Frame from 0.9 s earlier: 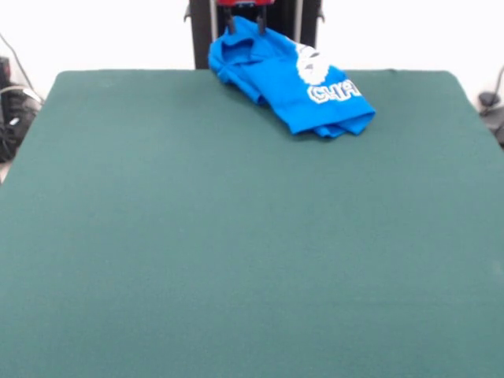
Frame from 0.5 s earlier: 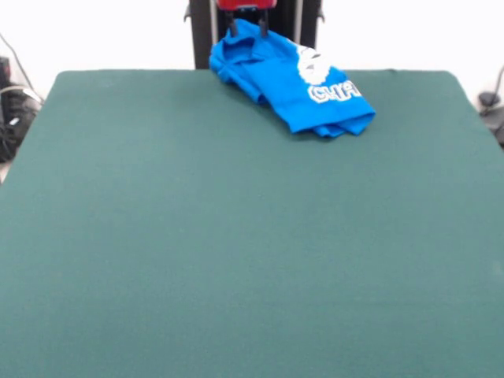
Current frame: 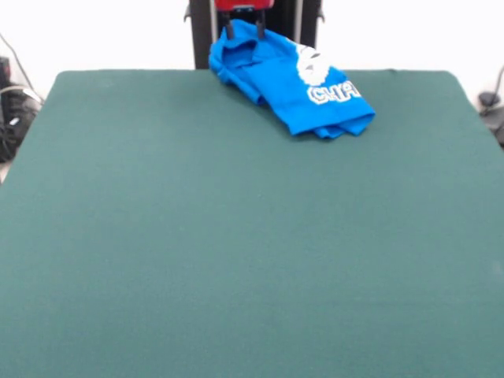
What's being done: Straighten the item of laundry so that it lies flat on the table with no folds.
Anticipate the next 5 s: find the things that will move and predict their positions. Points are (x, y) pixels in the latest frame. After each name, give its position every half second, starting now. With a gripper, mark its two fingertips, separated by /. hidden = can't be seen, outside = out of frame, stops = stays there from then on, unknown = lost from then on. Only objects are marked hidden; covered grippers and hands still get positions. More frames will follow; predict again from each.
gripper: (262, 39)/(240, 39) (248, 39)/(225, 40) (246, 38)/(222, 39) (248, 43)/(225, 43) (248, 59)/(225, 60) (244, 65)/(221, 67) (238, 64)/(214, 65) (233, 65)/(210, 66) (230, 64)/(207, 65) (239, 60)/(215, 62) (257, 47)/(234, 50)

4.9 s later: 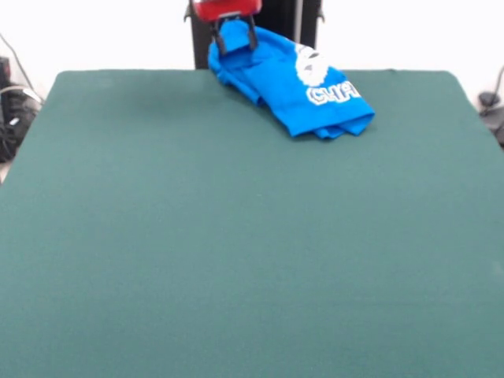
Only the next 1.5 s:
gripper: (254, 50)/(231, 53) (264, 38)/(242, 42) (270, 33)/(248, 38) (266, 33)/(244, 39)

